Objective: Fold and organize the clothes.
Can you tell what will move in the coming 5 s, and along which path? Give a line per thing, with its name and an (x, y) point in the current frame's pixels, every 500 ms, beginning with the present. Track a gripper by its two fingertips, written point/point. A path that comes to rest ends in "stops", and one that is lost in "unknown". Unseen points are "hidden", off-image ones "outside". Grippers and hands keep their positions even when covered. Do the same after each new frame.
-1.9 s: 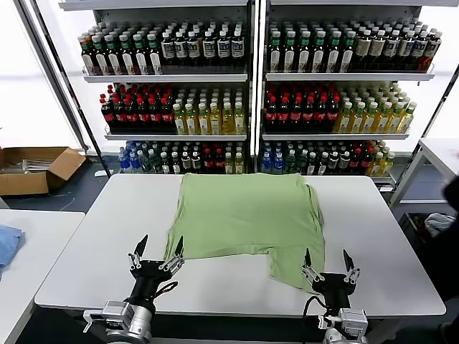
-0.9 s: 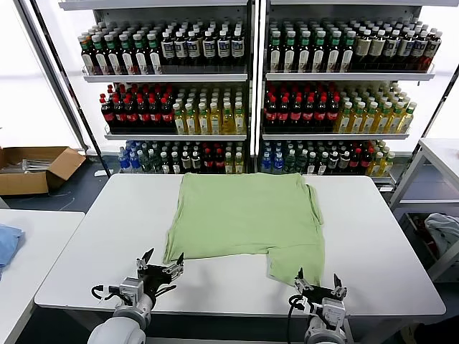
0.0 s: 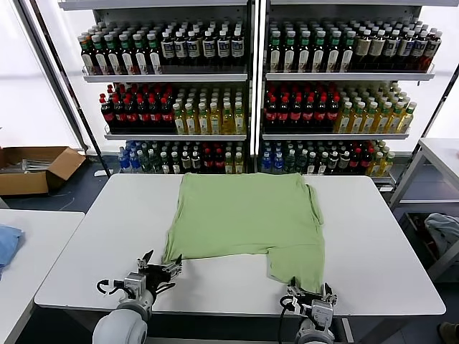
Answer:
green polo shirt: (246, 224) (247, 224) (247, 224) (247, 223) (248, 215) (248, 207) stops
robot's left gripper: (155, 250)/(182, 254) (164, 255)/(181, 257) (172, 260)/(174, 261) (172, 248)/(174, 248) (175, 225)/(176, 225) (180, 209)/(181, 209) (182, 205)/(186, 205) (170, 208)/(189, 208) (159, 213)/(185, 214) (161, 217)/(186, 218) (164, 219)/(187, 221)
robot's right gripper: (324, 285)/(294, 278) (318, 287)/(302, 283) (313, 284)/(311, 283) (315, 263)/(313, 263) (313, 231)/(311, 231) (305, 210)/(303, 210) (301, 202)/(292, 202) (311, 198)/(287, 195) (332, 217)/(304, 213) (337, 226)/(310, 222) (330, 227)/(307, 223)

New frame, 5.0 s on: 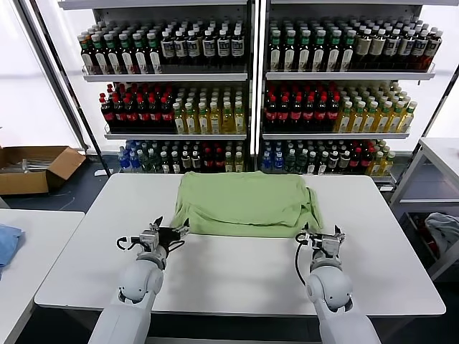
green polo shirt: (248, 205) (248, 205) (248, 206) (247, 214) (251, 236) (252, 246) (252, 252) stops
robot's left gripper: (164, 219)/(187, 221) (175, 224)/(184, 225) (178, 230)/(180, 230) (171, 236)/(172, 236) (164, 264)/(166, 264) (162, 286)/(172, 288) (150, 268)/(177, 272) (153, 247)/(181, 251) (158, 214)/(184, 218) (166, 195)/(190, 199) (167, 201)/(190, 203)
robot's right gripper: (330, 227)/(307, 223) (321, 230)/(313, 229) (315, 233)/(313, 233) (324, 240)/(322, 240) (337, 279)/(334, 278) (347, 289)/(330, 287) (348, 269)/(317, 266) (332, 236)/(304, 235) (322, 202)/(296, 199) (313, 185)/(289, 182) (305, 188)/(283, 186)

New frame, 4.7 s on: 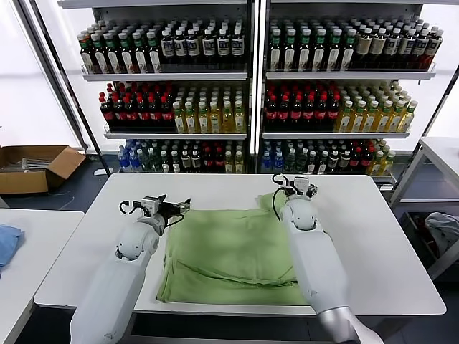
green polo shirt: (252, 253) (252, 253) (252, 253) (252, 254) (252, 253) (251, 253) (251, 259) (251, 265) (250, 270) stops
robot's left gripper: (166, 198)/(189, 201) (167, 203)/(189, 206) (172, 208)/(186, 210) (182, 214)/(184, 215) (181, 204)/(183, 205) (180, 200)/(181, 200) (179, 210)/(180, 210) (180, 231)/(182, 231) (180, 246)/(181, 247) (179, 249)/(181, 249) (175, 247)/(185, 250)
robot's right gripper: (309, 184)/(286, 182) (303, 190)/(281, 188) (298, 195)/(284, 193) (295, 199)/(288, 198) (294, 194)/(293, 194) (302, 187)/(300, 187) (317, 203)/(316, 203) (325, 232)/(323, 232) (327, 253)/(325, 253) (329, 263)/(327, 263) (336, 268)/(324, 266)

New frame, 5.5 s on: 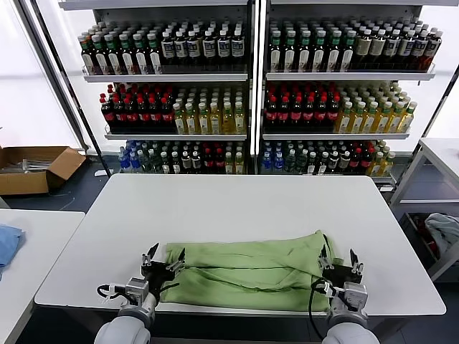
green polo shirt: (251, 274) (251, 274) (251, 274) (241, 271) (186, 263) (141, 257) (162, 258) (170, 259) (172, 260) stops
robot's left gripper: (157, 247)/(183, 251) (153, 257)/(181, 259) (160, 262)/(181, 263) (167, 262)/(171, 262) (121, 247)/(123, 247) (63, 223)/(65, 223) (129, 230)/(131, 230) (182, 241)/(184, 242) (201, 249)/(205, 250) (217, 250)/(237, 254) (184, 226)/(211, 224)
robot's right gripper: (353, 247)/(323, 242) (354, 245)/(321, 238) (352, 243)/(319, 237) (353, 241)/(320, 235) (351, 240)/(318, 234) (354, 241)/(320, 235) (360, 244)/(326, 237) (365, 253)/(330, 245) (365, 257)/(330, 249) (359, 258)/(325, 250) (350, 253)/(317, 247)

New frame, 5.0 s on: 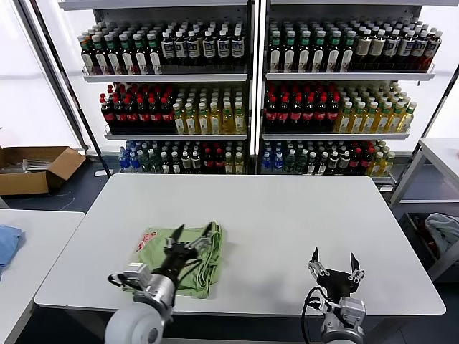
green polo shirt: (175, 260) (176, 260) (177, 260) (178, 260) (179, 260) (171, 258) (117, 248) (102, 241) (156, 246) (185, 252) (195, 255)
robot's left gripper: (179, 226)/(205, 224) (135, 235)/(163, 232) (129, 245)/(156, 242) (131, 252)/(154, 249) (144, 254)/(151, 253) (142, 250)/(143, 250) (64, 227)/(66, 227) (86, 215)/(88, 215) (188, 233)/(189, 233) (219, 234)/(224, 235) (219, 228)/(240, 229)
robot's right gripper: (350, 253)/(316, 246) (346, 245)/(313, 240) (344, 246)/(312, 240) (344, 247)/(311, 242) (343, 247)/(310, 242) (343, 246)/(311, 241) (340, 245)/(307, 240) (347, 249)/(314, 243) (353, 256)/(319, 249) (351, 260)/(317, 253) (330, 261)/(299, 254)

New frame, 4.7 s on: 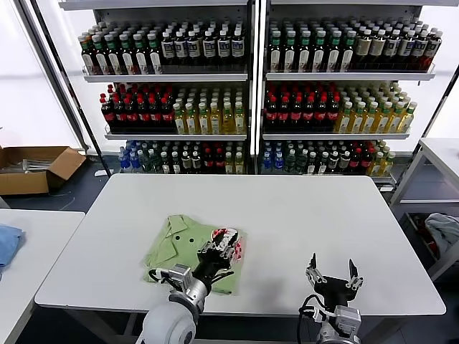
green polo shirt: (195, 255) (195, 255) (196, 255) (196, 254) (197, 254) (207, 253) (229, 250) (248, 246) (268, 242) stops
robot's left gripper: (226, 232)/(237, 234) (196, 226)/(223, 225) (148, 228)/(179, 226) (137, 231)/(168, 228) (134, 233)/(165, 229) (136, 234)/(167, 230) (141, 233)/(172, 229) (144, 235)/(174, 231) (145, 238)/(175, 233) stops
robot's right gripper: (348, 261)/(314, 254) (309, 257)/(279, 251) (266, 252)/(239, 249) (249, 254)/(229, 252) (237, 258)/(225, 257) (240, 259)/(238, 258) (280, 241)/(279, 242) (313, 230)/(304, 231) (301, 220)/(276, 221) (284, 224)/(258, 224) (280, 235)/(255, 234)

